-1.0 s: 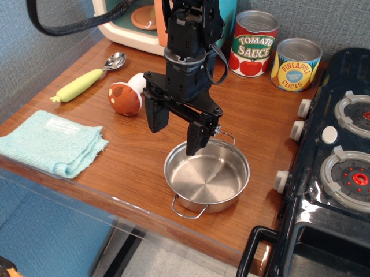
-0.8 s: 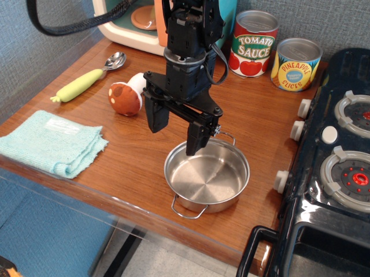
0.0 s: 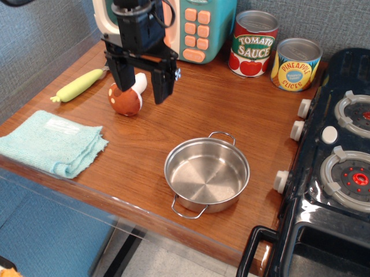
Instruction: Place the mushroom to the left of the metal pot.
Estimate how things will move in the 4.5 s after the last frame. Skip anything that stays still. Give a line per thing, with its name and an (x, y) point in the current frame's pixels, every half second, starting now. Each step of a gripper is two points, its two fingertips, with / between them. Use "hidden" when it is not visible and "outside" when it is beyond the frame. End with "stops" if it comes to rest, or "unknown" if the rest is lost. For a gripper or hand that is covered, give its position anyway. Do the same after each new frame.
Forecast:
brown and white toy mushroom: (128, 95) (128, 95) (127, 95) (121, 95) (114, 96) (115, 92) (122, 88) (130, 120) (136, 162) (138, 162)
black robot gripper: (125, 90)/(159, 103) (119, 84)/(152, 96) (125, 84)/(157, 98) (118, 84)/(150, 98) (108, 86)/(140, 100) (110, 86)/(136, 98) (124, 83)/(137, 88) (131, 112)/(147, 120) (128, 146)/(155, 160) (127, 131)/(161, 149)

